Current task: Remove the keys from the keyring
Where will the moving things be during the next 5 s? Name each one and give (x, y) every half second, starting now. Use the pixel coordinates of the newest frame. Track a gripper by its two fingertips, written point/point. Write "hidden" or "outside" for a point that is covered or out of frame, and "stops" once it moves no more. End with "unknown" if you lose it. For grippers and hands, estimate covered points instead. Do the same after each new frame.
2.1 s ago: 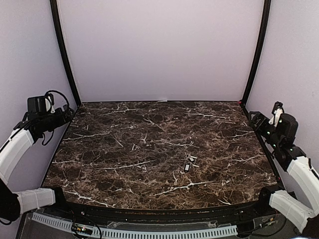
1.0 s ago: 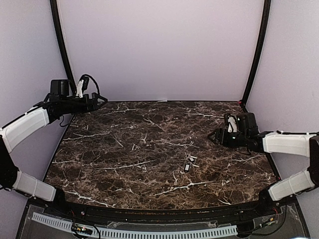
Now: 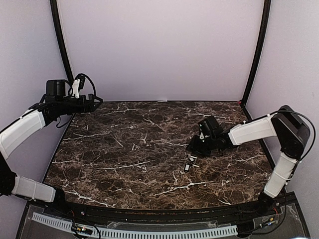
black key tag with ring: (191, 159) (191, 159) (191, 159) (189, 146) (182, 136) (178, 138) (179, 137) (178, 138) (178, 139) (180, 140) (181, 139)
silver key: (192, 156) (192, 156) (192, 156) hidden (182, 130) (178, 132) stops
robot's left gripper: (90, 102)/(102, 101) (89, 101)/(101, 100) (89, 101)/(101, 100) (90, 100)/(101, 99) (119, 112)/(125, 116) (163, 133)/(164, 140) (172, 131)/(172, 134) (176, 131)/(176, 132) (177, 132)/(177, 133) (178, 135)/(178, 135) (179, 133)/(179, 133)
robot's right gripper: (186, 149)/(192, 152) (188, 153)/(191, 154) (189, 153)/(189, 153) (187, 142)/(187, 142) (180, 127)/(180, 127) (177, 130)/(177, 130) (179, 128)/(179, 128) (178, 129)/(178, 129) (178, 128)/(178, 128) (177, 130)/(177, 129) (179, 131)/(184, 122)

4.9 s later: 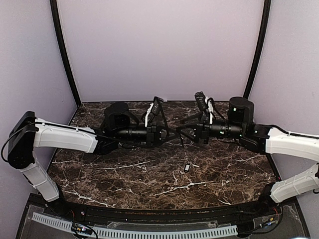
black key tag with ring: (181, 139) (181, 139) (180, 138) (178, 137) (177, 137) (176, 137) (175, 135) (169, 138) (169, 140) (167, 140) (166, 140)
silver key: (177, 133) (178, 134) (178, 133) (178, 133) (178, 132) (178, 131) (176, 130) (173, 131) (171, 134) stops
robot's left gripper: (179, 133)/(179, 134) (176, 133)/(176, 133) (176, 130)/(176, 130) (176, 130)/(176, 130) (175, 129)/(175, 129) (174, 129)/(174, 129) (174, 128)/(174, 128) (170, 129)/(170, 129) (168, 132)/(168, 132) (166, 131)/(166, 131) (165, 131)/(165, 132)
robot's right gripper: (177, 130)/(181, 123) (187, 139)/(193, 131) (179, 145)/(185, 136) (179, 141)/(186, 133) (178, 137)/(182, 132) (179, 133)/(179, 133) (177, 133)/(177, 133) (172, 134)/(172, 134) (180, 140)/(190, 127) (172, 133)/(173, 126) (168, 131)/(168, 130)

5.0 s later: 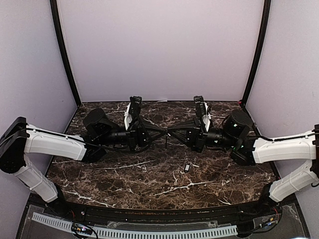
black key tag with ring: (166, 140) (166, 137) (167, 138) (167, 141) (166, 143) (166, 141) (166, 136) (164, 134) stops
robot's left gripper: (165, 131)/(165, 131) (166, 128)/(164, 136) (164, 129)/(164, 136) (164, 131)/(164, 136) (166, 135)/(166, 138) (166, 134)/(166, 134) (165, 129)/(165, 129) (163, 126)/(163, 127) stops
robot's right gripper: (168, 131)/(168, 130) (170, 129)/(170, 129) (170, 129)/(170, 129) (170, 134)/(170, 134) (169, 136)/(169, 136) (169, 136)/(170, 132) (173, 147)/(178, 136) (167, 140)/(172, 135) (163, 139)/(168, 133) (163, 134)/(167, 130) (160, 133)/(162, 131)

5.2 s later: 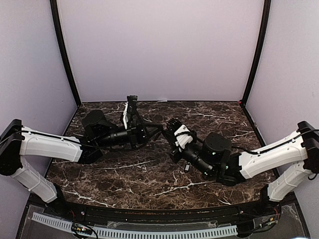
black key tag with ring: (163, 134) (163, 134) (161, 134) (161, 136) (162, 142) (160, 150) (160, 155) (158, 161) hidden (155, 162) (151, 165)
robot's left gripper: (162, 126)/(162, 126) (161, 125)/(161, 126) (158, 126)/(158, 126) (158, 128)/(158, 128) (160, 134)/(160, 134) (158, 145)/(158, 145) (158, 148)/(158, 148) (157, 155)/(157, 155) (156, 157)/(156, 157) (155, 156)/(155, 156) (154, 157)/(154, 157)
robot's right gripper: (162, 132)/(162, 132) (163, 131)/(163, 131) (164, 130)/(164, 130) (164, 130)/(164, 130) (164, 136)/(164, 135) (162, 144)/(162, 143) (162, 146)/(162, 145) (161, 152)/(161, 152) (160, 154)/(160, 153) (159, 154)/(159, 154) (157, 156)/(157, 156)

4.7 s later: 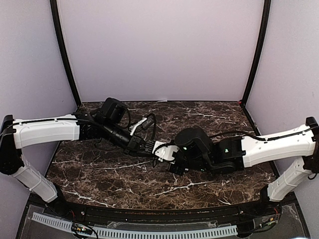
black key tag with ring: (155, 162) (149, 167) hidden (154, 172) (150, 153) (145, 141) (144, 142) stops
robot's left gripper: (155, 156)/(155, 156) (151, 161)/(151, 161) (152, 169)/(152, 169) (153, 170)/(153, 170) (145, 146)/(145, 146) (139, 133)/(139, 133) (142, 140)/(142, 140) (145, 139)/(146, 139) (139, 136)/(146, 137) (140, 141)/(146, 144) (145, 150)/(151, 152)
robot's right gripper: (158, 155)/(158, 154) (155, 159)/(155, 159) (155, 165)/(155, 165) (150, 156)/(150, 155) (160, 152)/(160, 151) (170, 137)/(170, 137) (166, 147)/(166, 147) (168, 148)/(170, 147) (168, 142)/(177, 139) (183, 149)/(190, 146) (186, 160)/(194, 159)

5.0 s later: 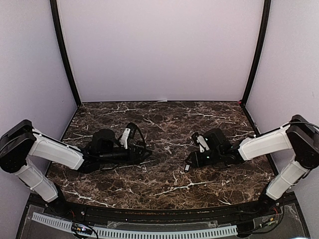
black key tag with ring: (187, 167) (179, 172) (175, 174) (175, 174) (175, 174) (175, 174) (175, 174) (177, 173) (179, 165) (180, 157) (178, 153)
silver key: hidden hidden (180, 173) (180, 173) (180, 173) (180, 173) (180, 173) (180, 172) (181, 162) (181, 154) (180, 150)
robot's left gripper: (145, 150)/(151, 152) (147, 154)/(153, 155) (151, 157)/(157, 159) (167, 163)/(175, 166) (172, 166)/(180, 169) (173, 166)/(179, 169) (175, 167)/(178, 169) (177, 168)/(177, 168) (179, 151)/(179, 151) (179, 150)/(179, 150) (178, 148)/(178, 148)
robot's right gripper: (186, 161)/(194, 159) (177, 170)/(184, 168) (174, 165)/(182, 162) (195, 152)/(206, 150) (200, 154)/(211, 153) (200, 154)/(210, 153) (200, 155)/(211, 154) (200, 154)/(210, 154) (196, 154)/(201, 148) (187, 159)/(192, 152) (181, 161)/(185, 154)

